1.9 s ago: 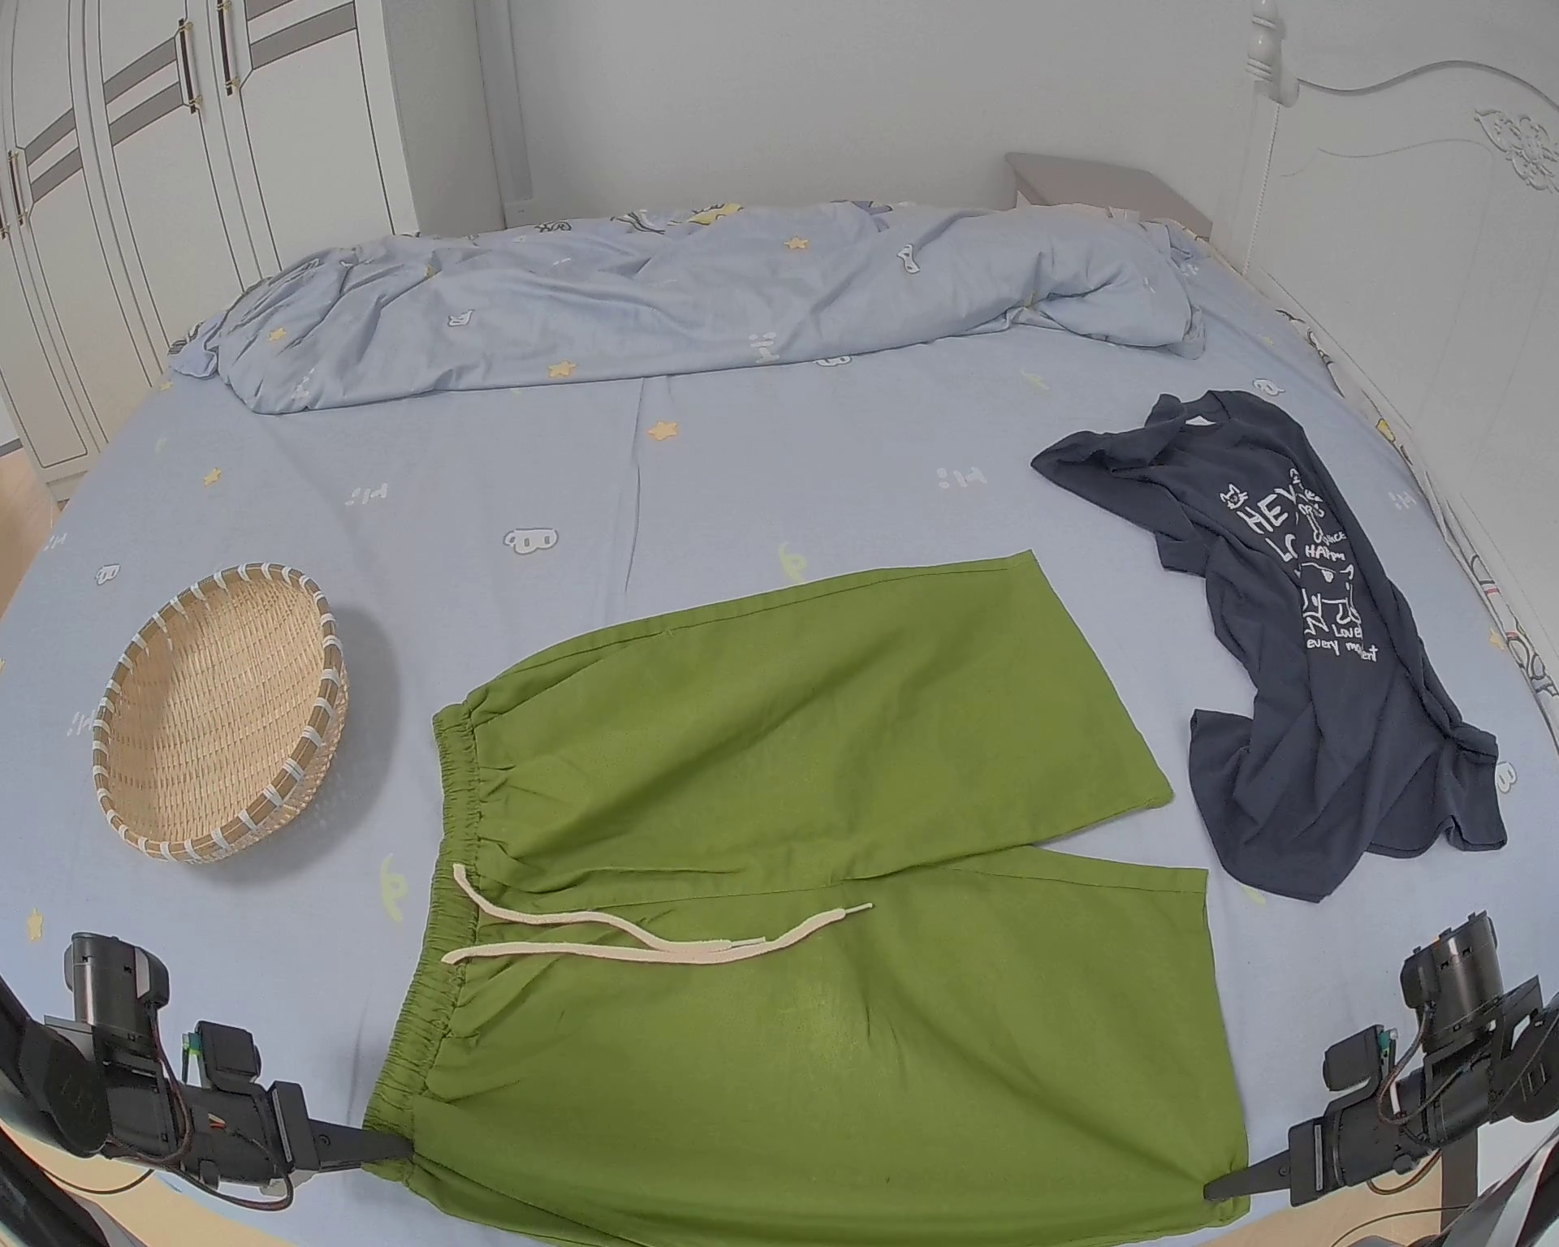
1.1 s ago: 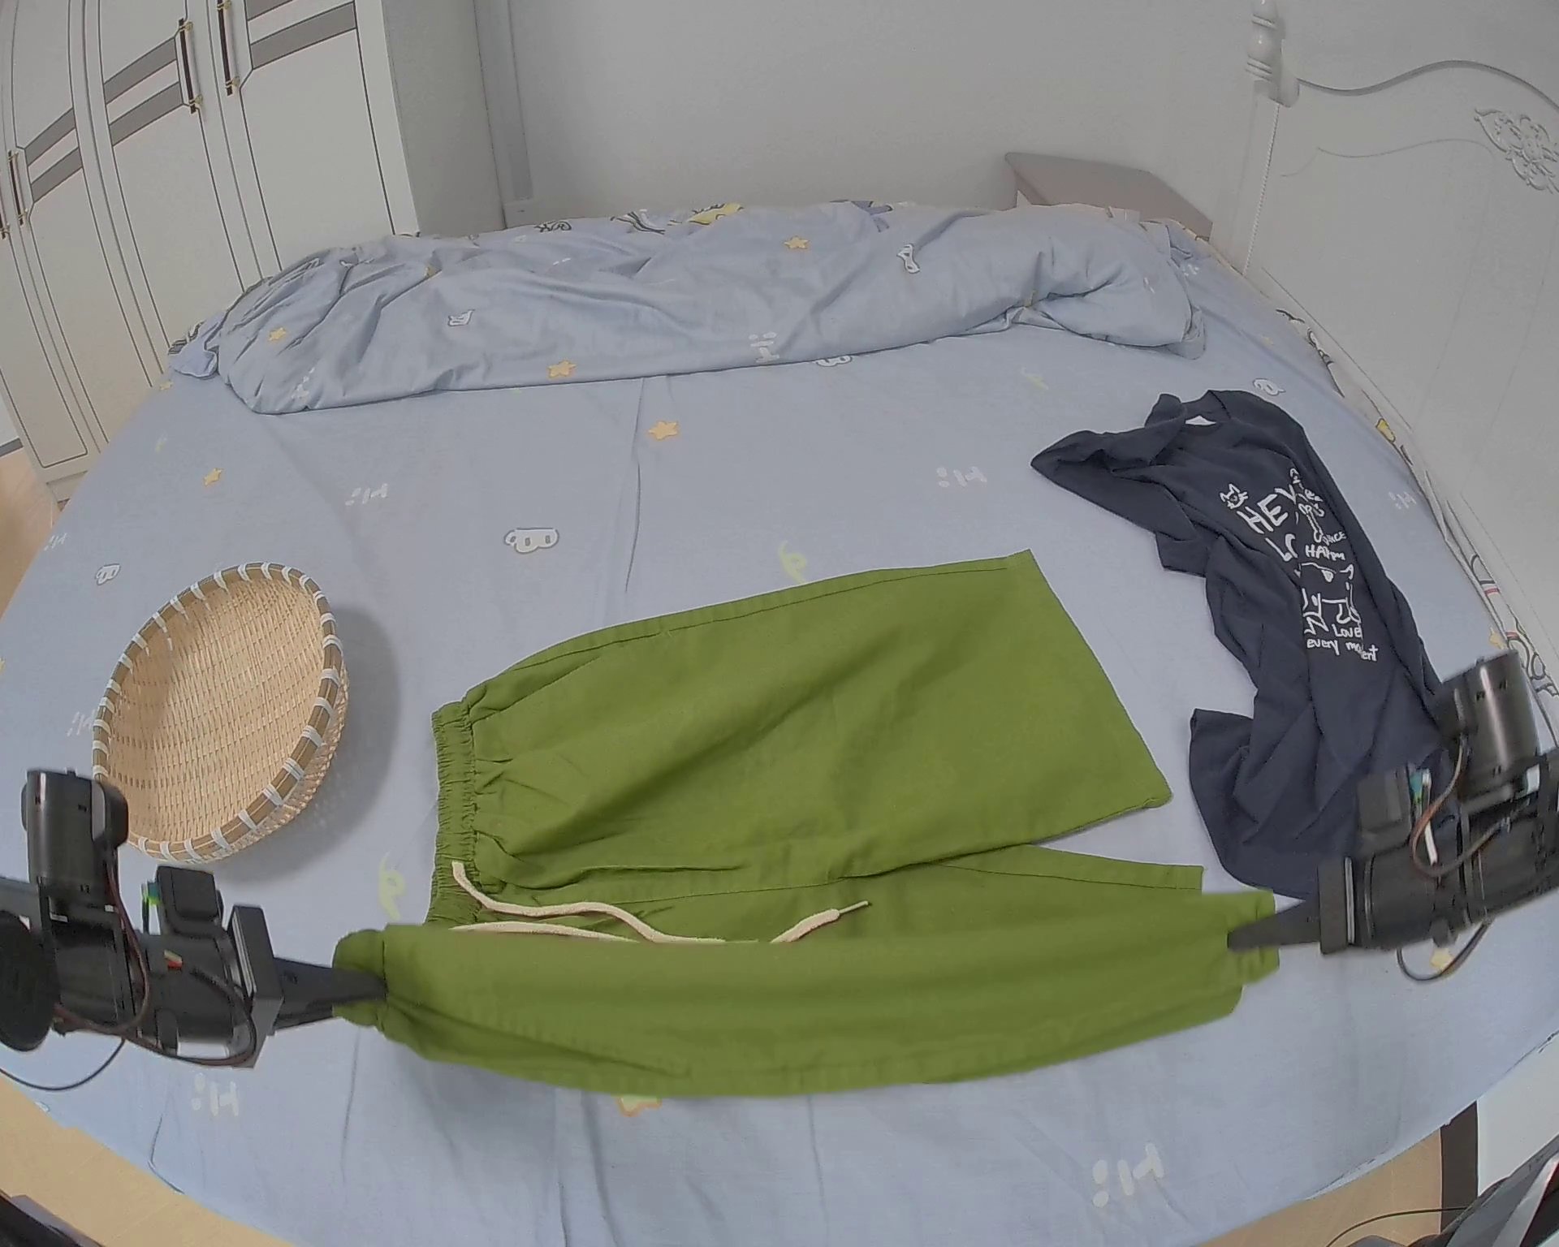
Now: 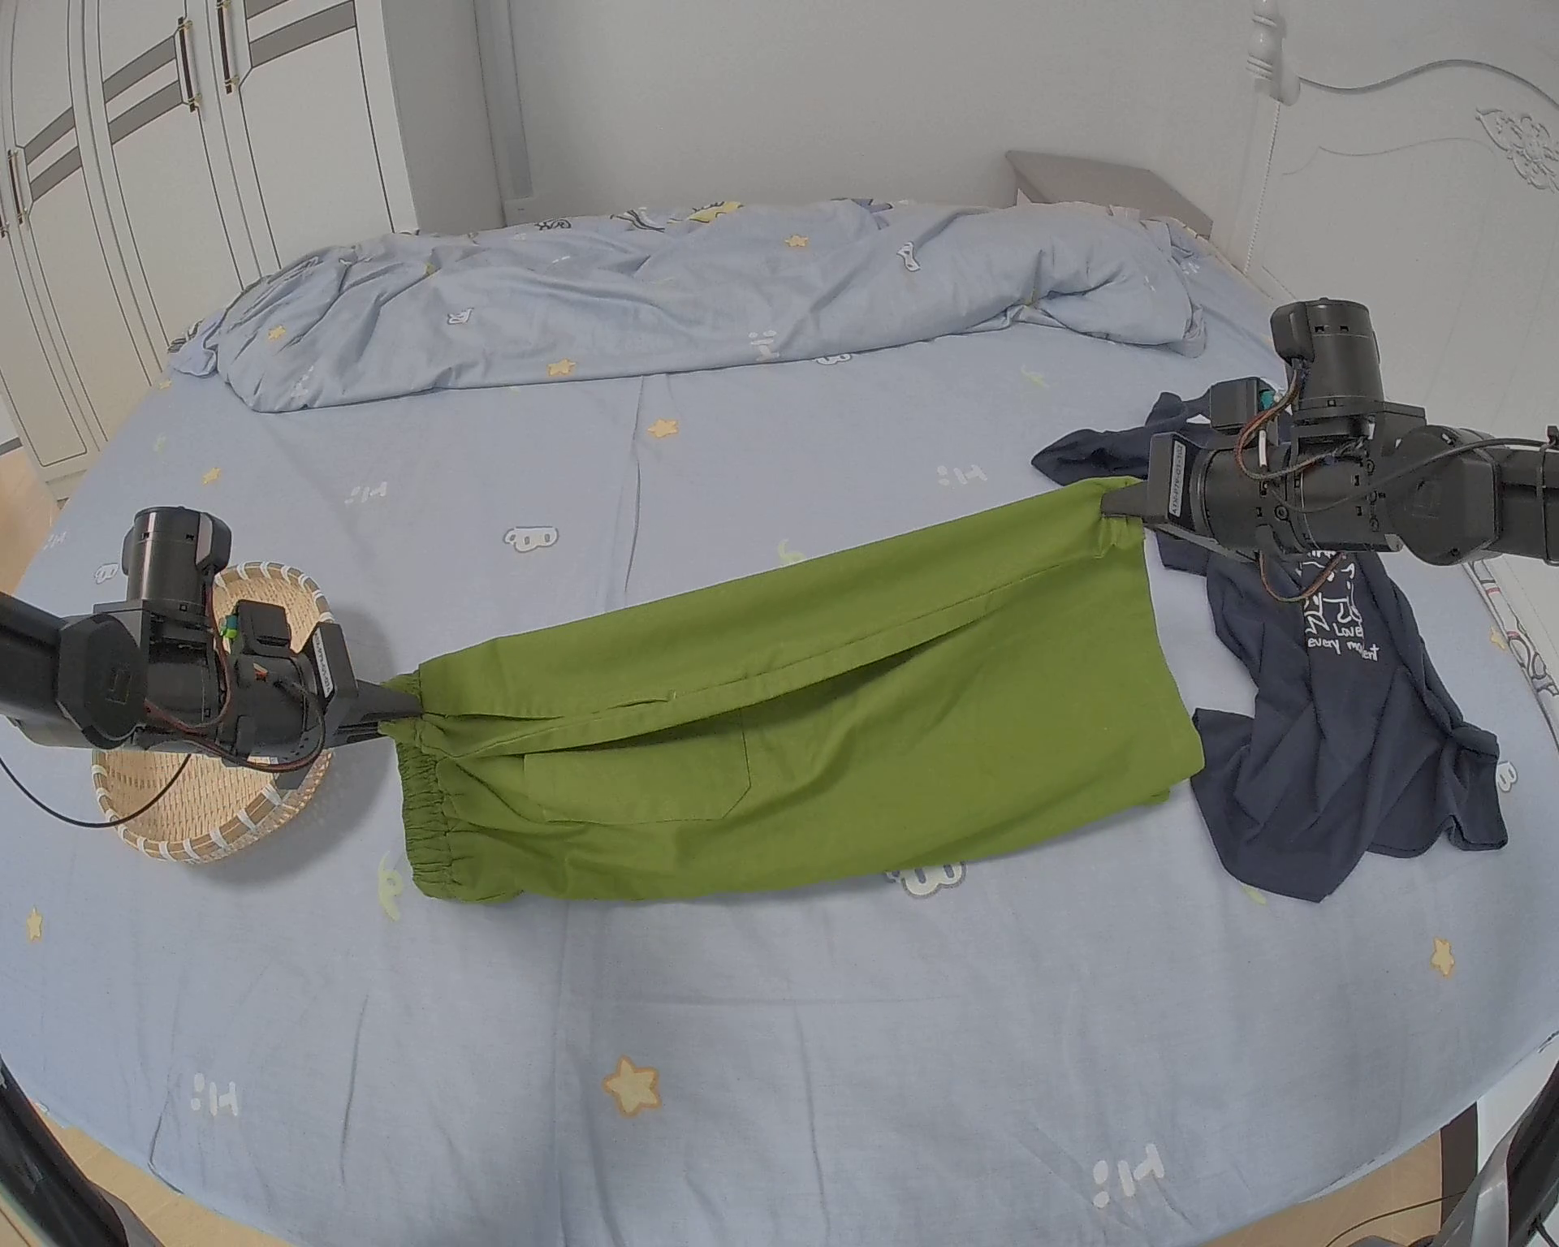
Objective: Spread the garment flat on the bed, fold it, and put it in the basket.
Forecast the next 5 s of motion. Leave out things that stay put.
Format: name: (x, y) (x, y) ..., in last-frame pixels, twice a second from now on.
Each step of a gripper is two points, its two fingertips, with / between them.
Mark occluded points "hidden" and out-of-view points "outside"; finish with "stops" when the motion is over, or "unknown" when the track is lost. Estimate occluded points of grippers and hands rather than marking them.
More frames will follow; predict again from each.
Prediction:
green shorts: (831, 723) (824, 729) (816, 732) (809, 733) (804, 733) (801, 733) (790, 730) (778, 721) stops
robot's left gripper: (411, 713)/(417, 705) (420, 711)/(426, 704) (426, 709)/(432, 702) (430, 706)/(436, 699) (435, 716)/(446, 705) (418, 739)/(485, 671) (452, 716)/(520, 642) (444, 632)/(495, 542) (450, 632)/(505, 541) (418, 755)/(478, 669) (419, 829)/(479, 763)
robot's right gripper: (1108, 504)/(1114, 507) (1106, 525)/(1112, 527) (1093, 545)/(1100, 547) (1076, 569)/(1082, 571) (1030, 582)/(1085, 597) (1005, 587)/(1094, 610) (1008, 589)/(1096, 613) (1018, 586)/(1107, 610) (1040, 575)/(1126, 609) (1094, 606)/(1168, 649) (1117, 648)/(1187, 694)

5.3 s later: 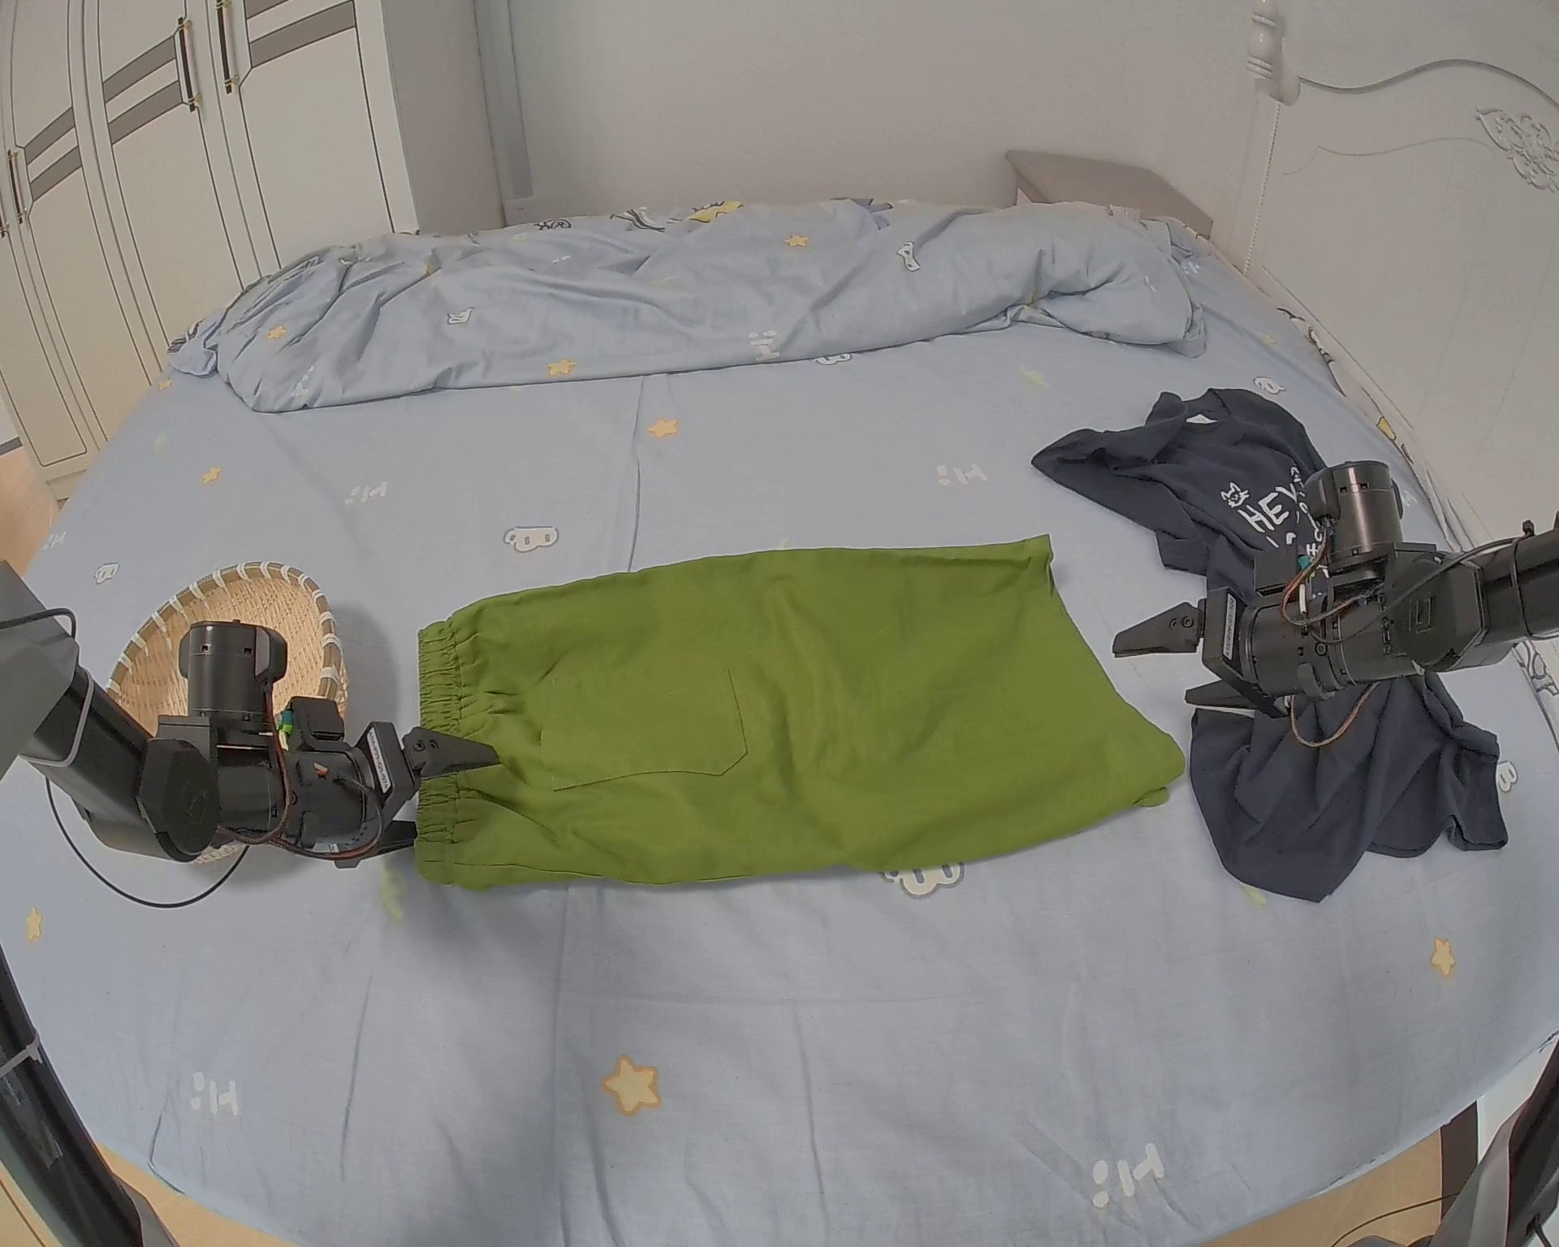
green shorts: (775, 716) (775, 716) (770, 719) (755, 709) (753, 709) (749, 718) (746, 728) (742, 756) (741, 872) (739, 961) (724, 970)
robot's left gripper: (434, 821)/(494, 756) (456, 799)/(515, 733) (486, 769)/(493, 760) (464, 727)/(472, 715) (461, 721)/(469, 709) (461, 720)/(469, 708) (459, 720)/(467, 708) (437, 788)/(446, 777) (379, 874)/(389, 866) (367, 957)/(378, 951) (363, 960)/(373, 954)
robot's right gripper: (1118, 648)/(1188, 694) (1115, 649)/(1186, 695) (1115, 651)/(1186, 696) (1109, 721)/(1182, 760) (1077, 749)/(1145, 790) (1072, 754)/(1140, 796) (1116, 767)/(1122, 771) (1119, 800)/(1126, 803) (1156, 960)/(1163, 962) (1167, 1080)/(1174, 1080) (1128, 1088)/(1201, 1085)

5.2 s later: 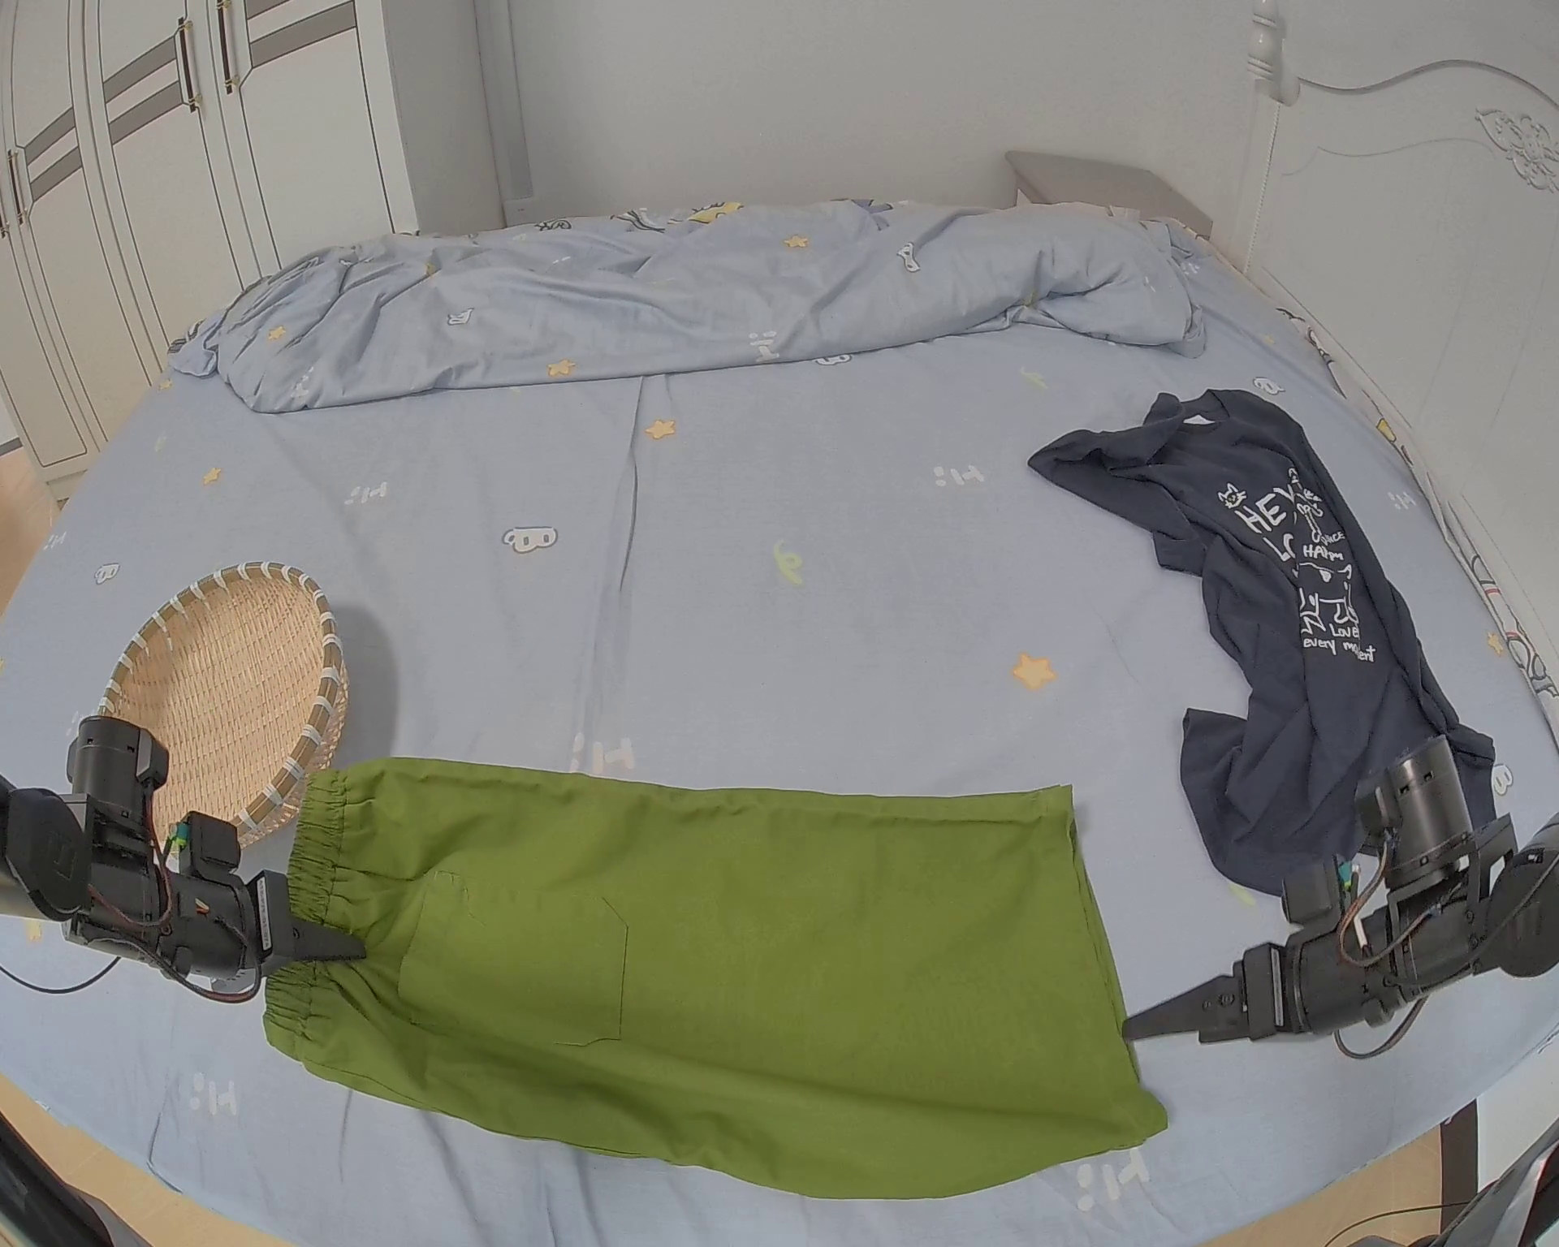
green shorts: (719, 974) (658, 974) (670, 972) (763, 975) (839, 994) (859, 1007) (865, 1008) (865, 1008) (844, 1004) (810, 997) (776, 989)
robot's left gripper: (350, 953)/(360, 948) (284, 928)/(294, 923) (353, 889)/(367, 884) (619, 855)/(645, 854) (855, 923)/(885, 923) (906, 911)/(1093, 873) (778, 909)/(926, 839) (592, 985)/(687, 944) (674, 994)/(768, 959) (768, 1011)/(867, 969) (764, 982)/(774, 977)
robot's right gripper: (1127, 1035)/(1202, 1038) (1131, 917)/(1206, 937) (1136, 914)/(1210, 934) (1142, 915)/(1215, 936) (1143, 918)/(1217, 938) (1143, 923)/(1217, 943) (1149, 910)/(1221, 931) (1184, 756)/(1248, 790) (1196, 778)/(1257, 808) stops

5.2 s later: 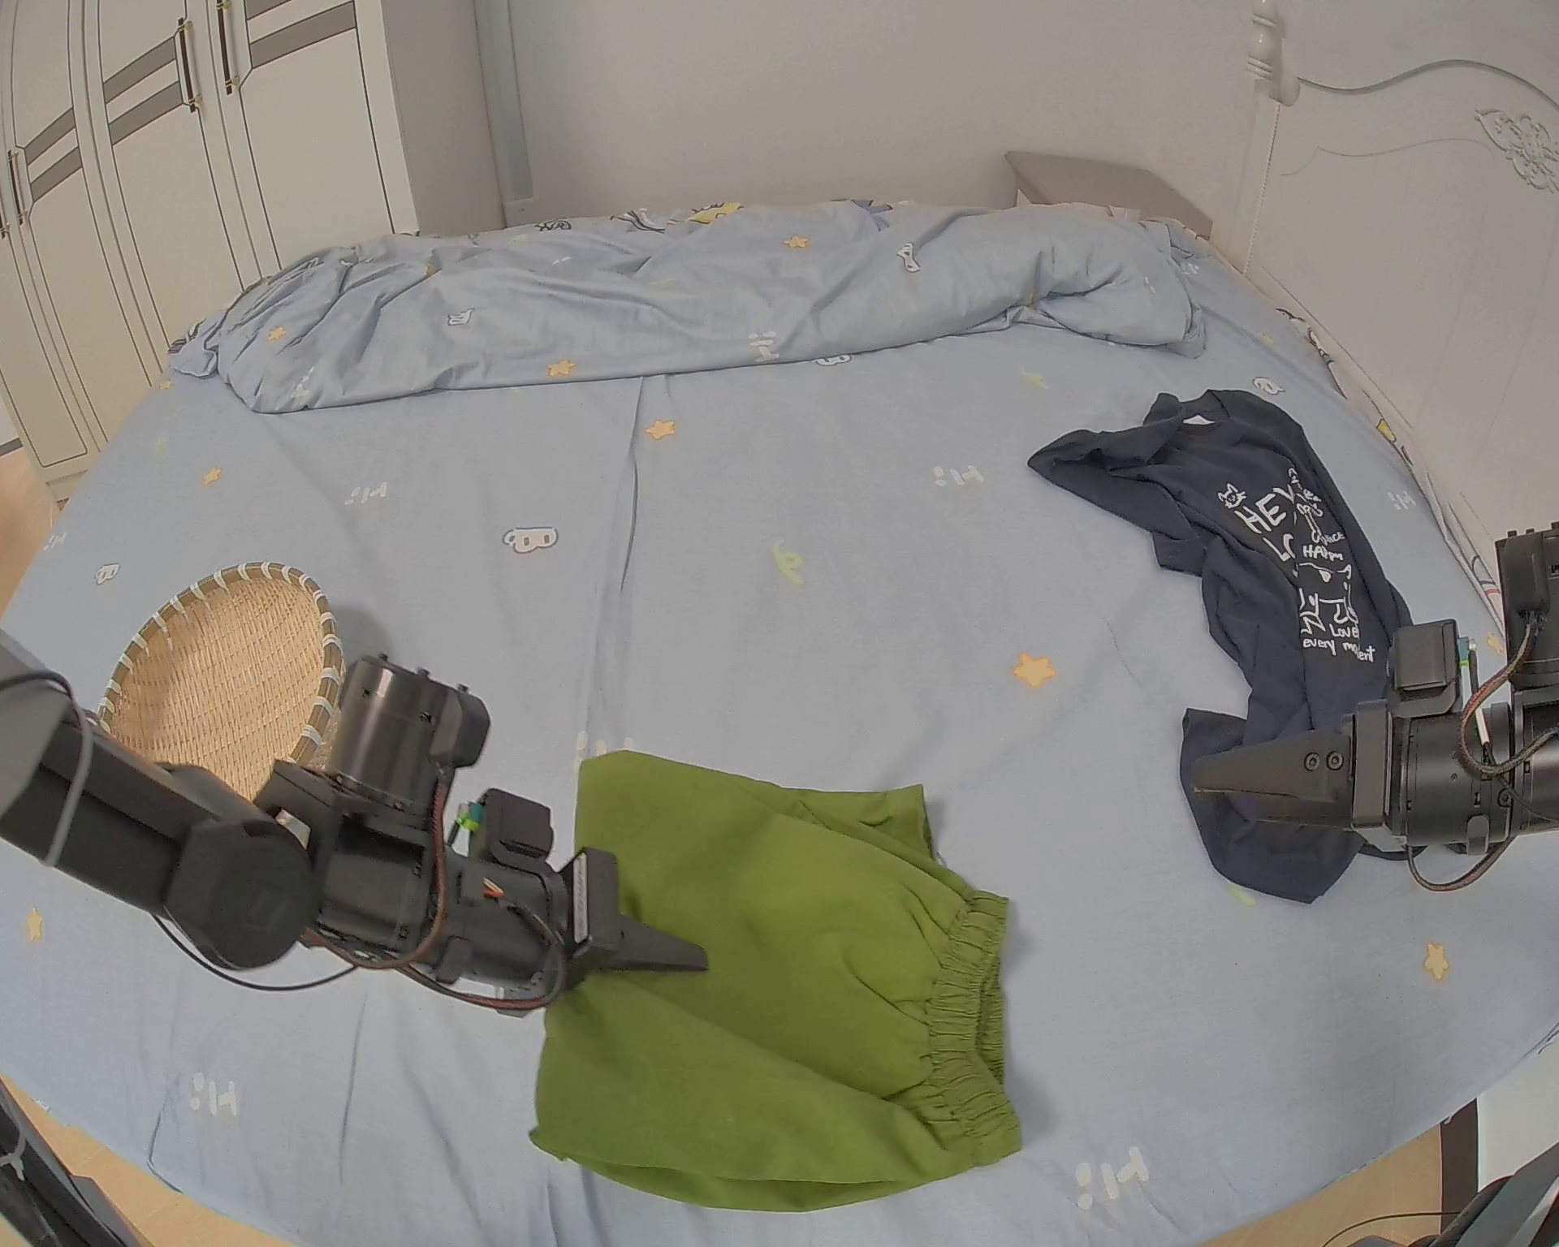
green shorts: (763, 986) (651, 897) (626, 866) (630, 870) (624, 857) (584, 806) (447, 672) (369, 615) (379, 701) (385, 757) (381, 754)
robot's left gripper: (693, 962)/(703, 956) (591, 839)/(601, 835) (583, 818)/(593, 814) (586, 821)/(596, 817) (608, 853)/(620, 854) (554, 775)/(566, 782) (415, 578)/(426, 581) (302, 511)/(311, 510) (339, 706)/(347, 704) (335, 724)/(367, 710) (266, 650)/(346, 611)

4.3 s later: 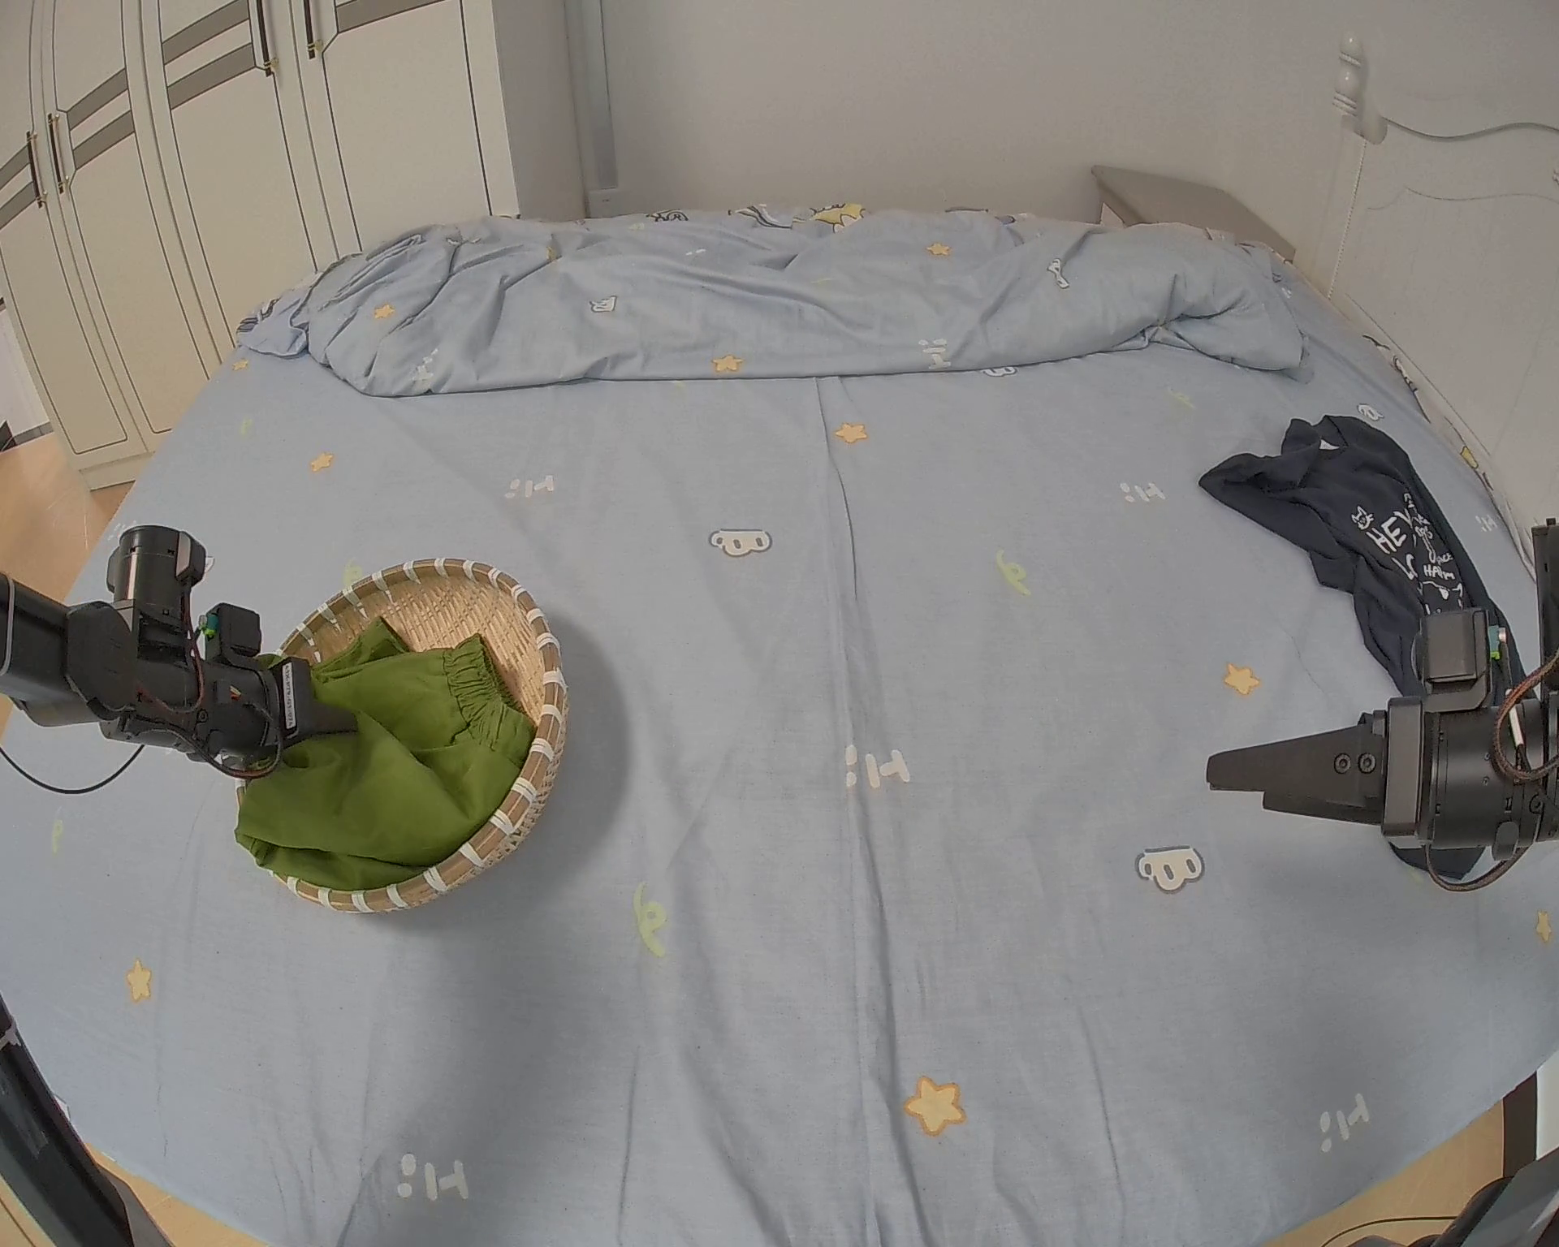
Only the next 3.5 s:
robot's left gripper: (347, 724)/(354, 721) (291, 683)/(367, 647) (227, 630)/(309, 597) (80, 874)/(142, 939) (137, 1155)/outside (105, 1092)/(204, 1168) (62, 1046)/(181, 1114) (83, 1060)/(194, 1119)
robot's right gripper: (1213, 774)/(1267, 798) (1213, 774)/(1266, 798) (1235, 764)/(1285, 786) (1417, 904)/(1446, 842) (1437, 1139)/(1482, 1030) (1411, 1085)/(1483, 994) (1416, 1064)/(1510, 992) (1420, 1068)/(1505, 997)

